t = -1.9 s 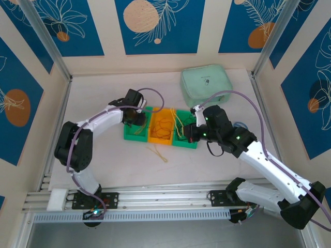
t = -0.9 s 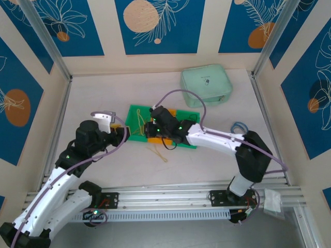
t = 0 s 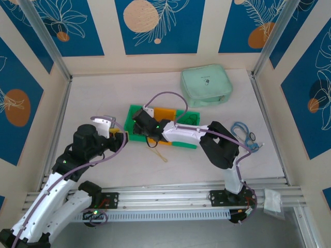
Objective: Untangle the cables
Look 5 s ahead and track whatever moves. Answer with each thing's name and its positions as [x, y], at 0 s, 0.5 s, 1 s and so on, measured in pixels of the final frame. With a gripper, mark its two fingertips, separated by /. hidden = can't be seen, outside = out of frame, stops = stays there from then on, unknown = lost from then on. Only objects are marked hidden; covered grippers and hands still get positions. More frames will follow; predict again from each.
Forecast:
yellow cable: [158, 153] [158, 153] [158, 153] [158, 153] [158, 153] [158, 153] [158, 153] [159, 154] [159, 154] [158, 153] [151, 139]
robot's left gripper: [119, 130]/[127, 132] [119, 130]/[127, 133] [124, 134]/[131, 137] [127, 141]/[135, 143] [130, 146]/[138, 148] [130, 146]/[138, 148] [130, 146]/[138, 148] [130, 146]/[138, 148] [130, 146]/[138, 148] [129, 146]/[137, 149] [124, 141]/[132, 143]
robot's right gripper: [139, 125]/[140, 126] [135, 127]/[138, 128] [138, 126]/[142, 125] [169, 157]/[173, 156] [169, 162]/[174, 162] [166, 161]/[170, 161] [165, 161]/[169, 161] [164, 160]/[168, 160] [166, 159]/[166, 159] [167, 160]/[167, 160] [160, 146]/[161, 146]

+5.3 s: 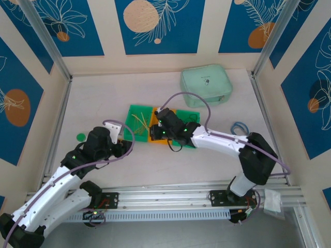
yellow cable: [143, 123] [138, 118] [136, 120] [137, 120] [136, 121] stops
robot's left gripper: [123, 141]/[131, 143] [121, 142]/[130, 144] [121, 142]/[130, 144] [120, 142]/[129, 145] [120, 142]/[129, 145] [120, 142]/[129, 145] [119, 141]/[129, 144] [113, 132]/[128, 135] [101, 122]/[121, 124] [92, 121]/[112, 121] [98, 119]/[116, 120]
robot's right gripper: [152, 131]/[152, 131] [144, 125]/[145, 125] [139, 127]/[139, 127] [142, 129]/[142, 129] [140, 128]/[141, 129] [140, 128]/[141, 128] [152, 116]/[157, 116] [209, 111]/[217, 112] [220, 119]/[229, 121] [214, 122]/[222, 124] [216, 122]/[225, 124]

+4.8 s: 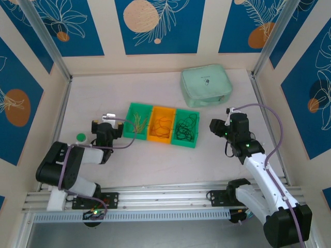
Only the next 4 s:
robot's left gripper: [98, 121]/[116, 123] [97, 113]/[115, 114] [101, 118]/[119, 121] stops
robot's right gripper: [214, 122]/[223, 124] [221, 123]/[230, 125] [224, 119]/[233, 122] [219, 117]/[228, 118] [215, 113]/[226, 113] [210, 113]/[227, 113] stops

